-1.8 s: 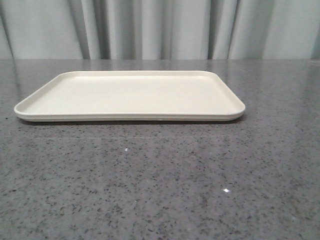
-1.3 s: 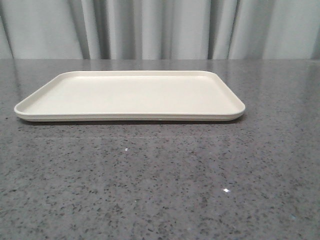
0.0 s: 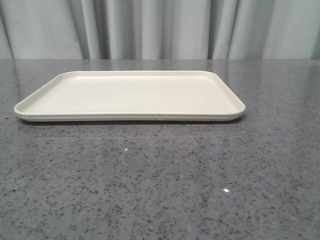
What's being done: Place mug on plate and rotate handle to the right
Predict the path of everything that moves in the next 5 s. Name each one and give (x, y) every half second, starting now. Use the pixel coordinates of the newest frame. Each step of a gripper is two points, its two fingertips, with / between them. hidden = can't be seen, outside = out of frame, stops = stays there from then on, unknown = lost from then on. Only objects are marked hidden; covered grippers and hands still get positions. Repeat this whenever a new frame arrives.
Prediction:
white smiley mug with black handle: hidden hidden hidden hidden hidden (123, 39) (128, 53) (128, 62) (129, 67) stops
left gripper: outside outside outside outside outside (105, 26)/(98, 26) (111, 43)/(103, 43) (112, 51)/(103, 51) (113, 55)/(104, 55) stops

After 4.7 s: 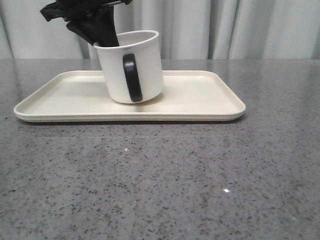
left gripper: (114, 56)/(105, 56) (114, 58)/(102, 58) (121, 32)/(106, 34) outside outside outside outside outside outside outside outside

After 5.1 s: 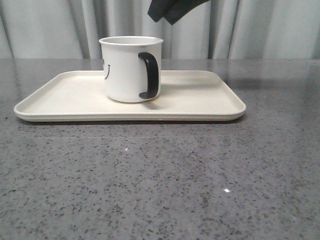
white smiley mug with black handle: (131, 69) (131, 69) (131, 69) (134, 68) (140, 66) (143, 50) (148, 24) (150, 28) (147, 48) (143, 57) (140, 65)
right gripper: (154, 20)/(170, 23) (151, 26)/(168, 29) (144, 35)/(161, 37) (147, 46)/(163, 49) (152, 52)/(162, 54) (154, 35)/(160, 36) outside outside (142, 34)/(149, 32) (137, 42)/(144, 39) (133, 50)/(140, 47)

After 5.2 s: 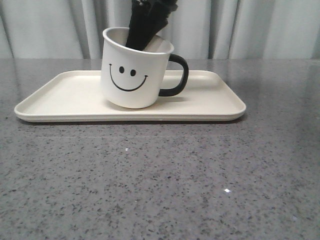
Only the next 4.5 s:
white smiley mug with black handle: (138, 68) (138, 68) (138, 71) (134, 74) stops
right gripper: (131, 53)/(138, 50) (131, 53)/(138, 50) (134, 56)/(142, 53) (131, 53)/(141, 50) (124, 32)/(132, 29) outside outside outside outside outside

